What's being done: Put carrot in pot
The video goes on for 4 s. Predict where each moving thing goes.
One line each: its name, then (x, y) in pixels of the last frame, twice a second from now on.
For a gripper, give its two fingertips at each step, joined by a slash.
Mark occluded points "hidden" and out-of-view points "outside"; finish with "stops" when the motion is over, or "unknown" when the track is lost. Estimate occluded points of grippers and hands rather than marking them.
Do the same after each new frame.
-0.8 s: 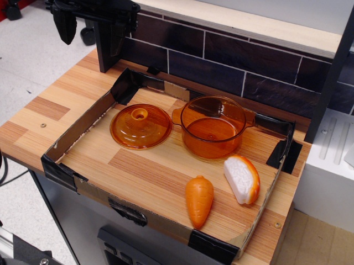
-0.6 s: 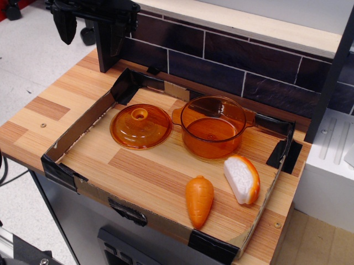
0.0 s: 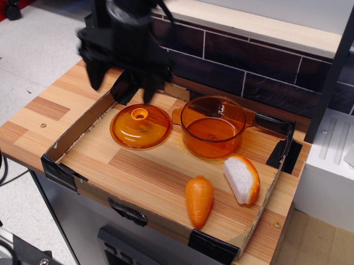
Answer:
orange toy carrot: (199, 201) (199, 201) (200, 201) (200, 199) (197, 200) (200, 140) (215, 105) (209, 104) (214, 117)
black robot gripper: (96, 89)/(147, 103) (143, 150)/(198, 168) (163, 180)/(214, 199) (176, 205)/(224, 225) (175, 206)/(211, 221) (178, 146)/(218, 158) (194, 114)/(231, 122) (192, 105)/(231, 110) (184, 104)/(228, 110)

